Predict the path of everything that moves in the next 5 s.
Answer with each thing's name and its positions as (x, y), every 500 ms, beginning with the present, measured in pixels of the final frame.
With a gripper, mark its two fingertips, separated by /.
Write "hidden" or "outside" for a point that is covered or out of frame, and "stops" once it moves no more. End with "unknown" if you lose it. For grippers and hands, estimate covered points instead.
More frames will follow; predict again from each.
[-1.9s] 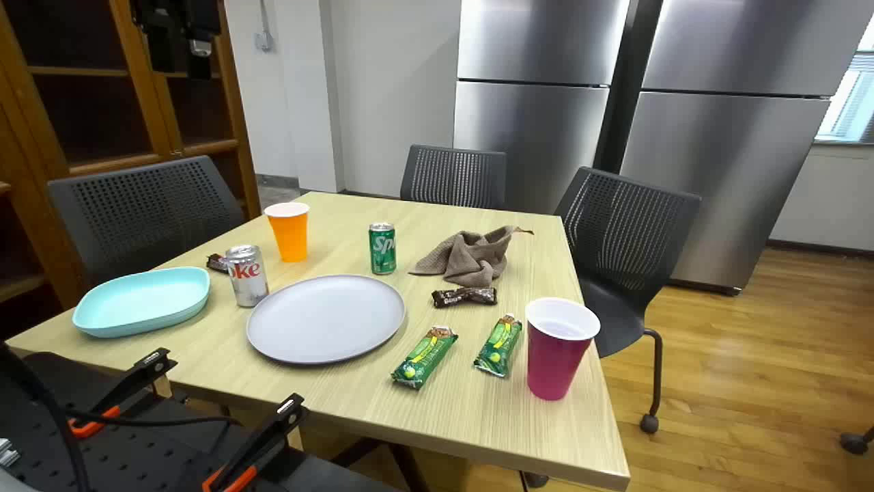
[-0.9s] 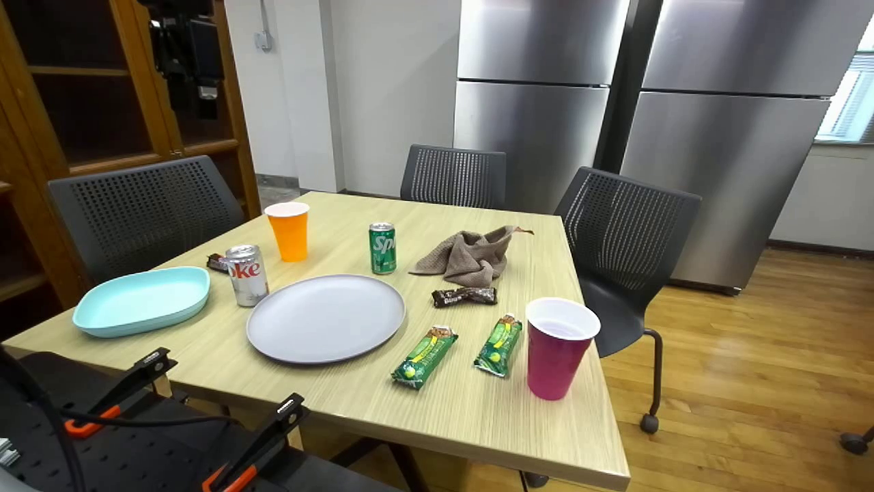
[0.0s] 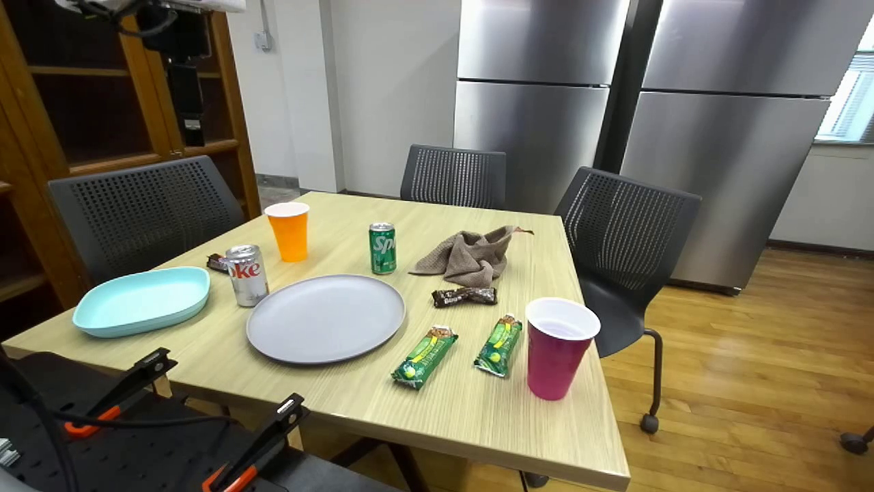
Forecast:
gripper: (200, 145)/(193, 134) (203, 158)/(200, 145) (204, 157)/(200, 145) (208, 176)/(206, 162) (211, 200)/(208, 183) (217, 223)/(217, 205) (225, 248)/(227, 230) (240, 266)/(244, 248) (242, 274)/(246, 257) (238, 274)/(241, 258) (240, 269)/(241, 262)

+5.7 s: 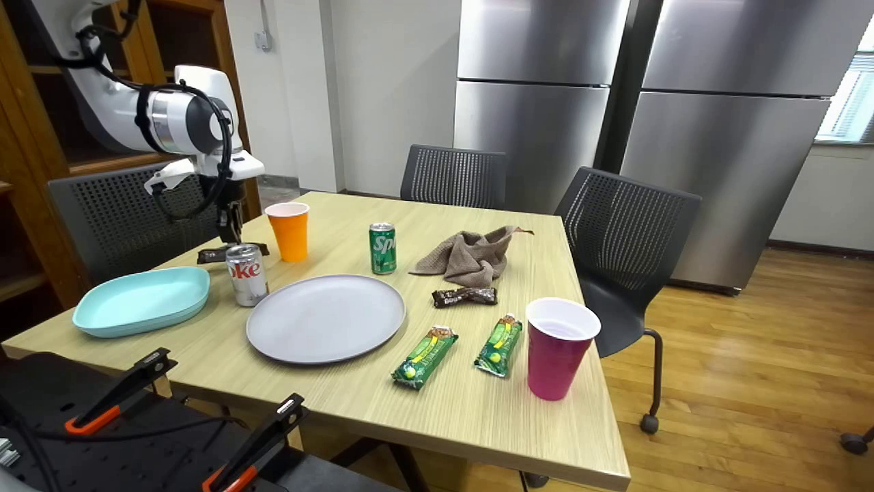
long dark chocolate bar: (232, 253) (208, 249) (169, 254) (153, 269) (158, 294) stops
gripper: (237, 255)/(237, 251) (214, 252)/(215, 249) (177, 255)/(177, 252) (160, 270)/(159, 267) (153, 272)/(151, 264) (166, 250)/(163, 236) (201, 206)/(202, 192) (242, 188)/(243, 174) (264, 195)/(266, 180) (275, 211)/(277, 196) (279, 224)/(283, 209)

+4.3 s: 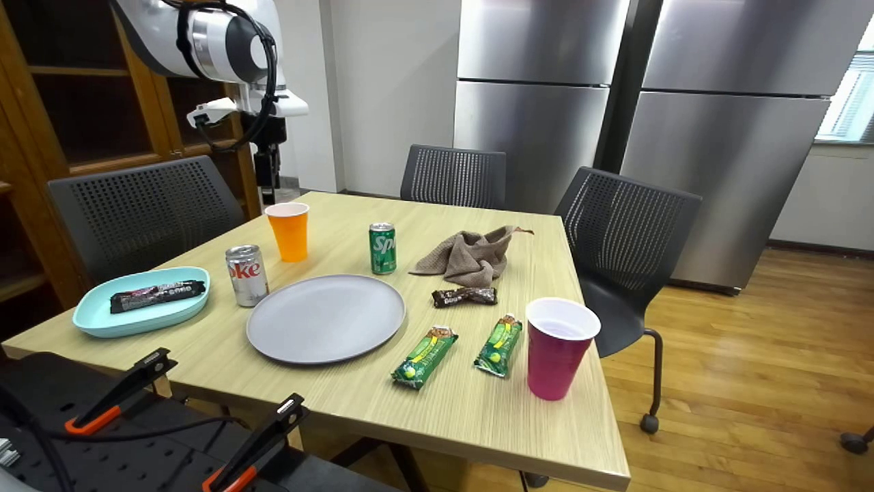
orange plastic cup: (289, 231) (289, 231) (289, 231) (289, 231) (288, 230) (286, 228) (282, 219) (278, 210) (275, 212) (290, 215) (308, 228)
gripper: (272, 204)/(274, 189) (277, 218)/(280, 203) (280, 227)/(284, 212) (280, 229)/(282, 220) (282, 225)/(282, 224) (283, 222)/(283, 221) (283, 206)/(283, 205) (272, 201)/(272, 201) (264, 205)/(264, 204) (281, 203)/(281, 202) (301, 217)/(302, 216)

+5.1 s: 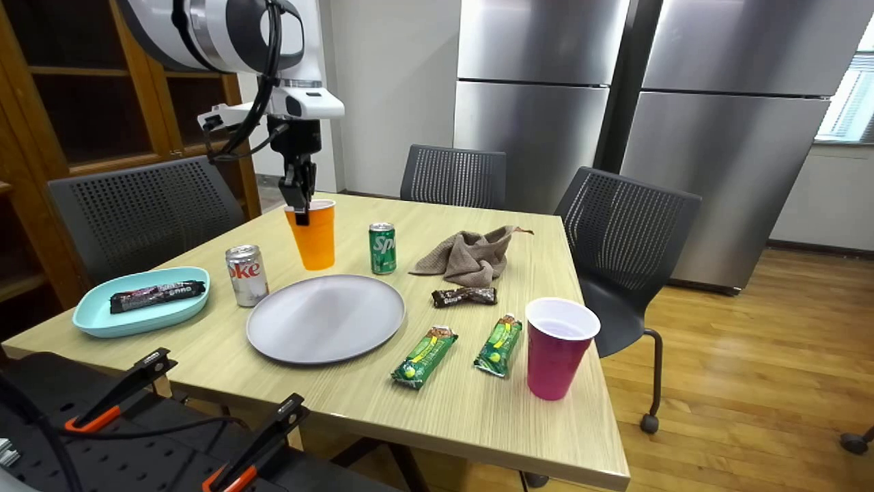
orange plastic cup: (313, 232) (317, 254) (318, 263) stops
gripper: (304, 224)/(304, 223) (308, 246)/(308, 245) (307, 248)/(311, 240) (306, 221)/(315, 203) (328, 204)/(340, 186) (348, 200)/(361, 183) (348, 201)/(361, 183) (360, 203)/(372, 185) (412, 211)/(414, 190) (442, 231)/(437, 208) (461, 257)/(454, 233)

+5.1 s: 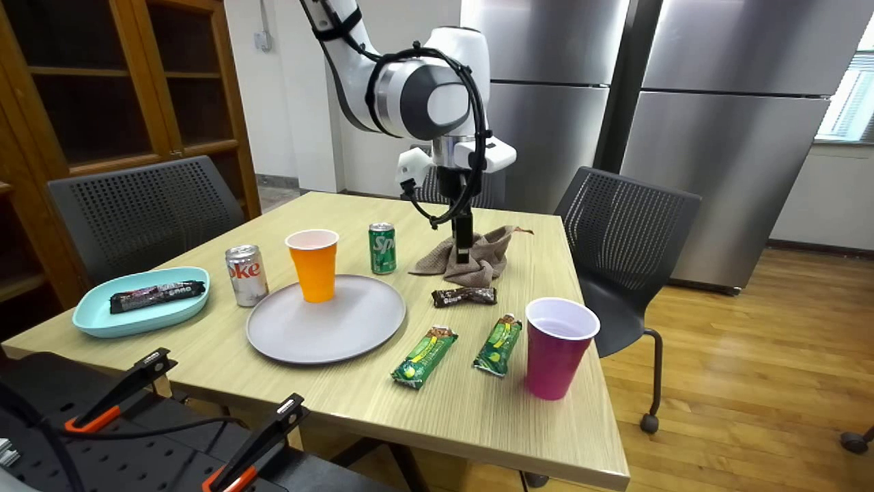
brown wrapped snack bar: (464, 297) (464, 297) (464, 297) (465, 297) (466, 297) (467, 298) (468, 294) (472, 250) (456, 195) (394, 180) (318, 180)
gripper: (464, 263)/(457, 240) (470, 283)/(462, 260) (463, 298)/(455, 275) (466, 309)/(457, 286) (471, 315)/(463, 294) (471, 306)/(468, 300) (472, 301)/(471, 298) (477, 256)/(476, 253) (461, 204)/(460, 201) (398, 186)/(397, 183) (321, 189)/(321, 186)

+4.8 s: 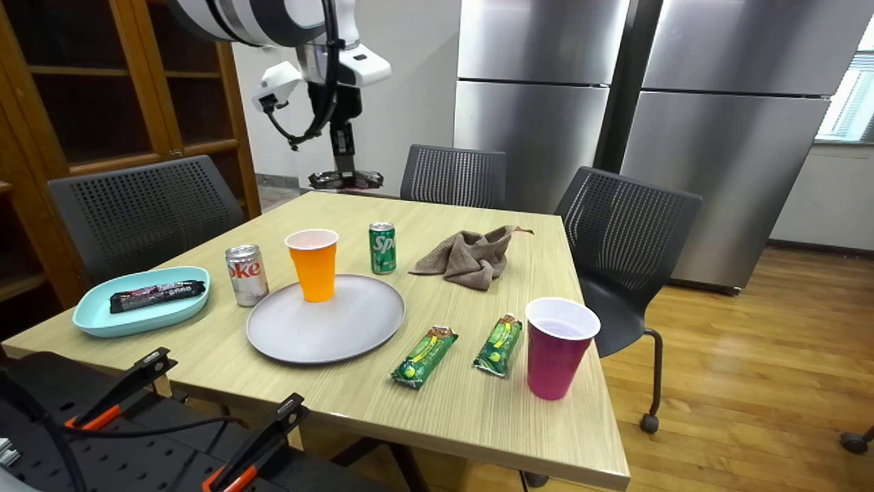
brown wrapped snack bar: (345, 179) (278, 182) (230, 193) (183, 206) (144, 220) (126, 242) (121, 258) (129, 264) (140, 276) (145, 288) (145, 288)
gripper: (350, 187)/(349, 184) (283, 188)/(283, 185) (226, 194)/(226, 190) (182, 204)/(182, 201) (152, 224)/(154, 221) (133, 247)/(135, 244) (129, 263)/(130, 260) (134, 268)/(135, 264) (144, 269)/(145, 255) (150, 255)/(152, 229) (172, 220)/(171, 197)

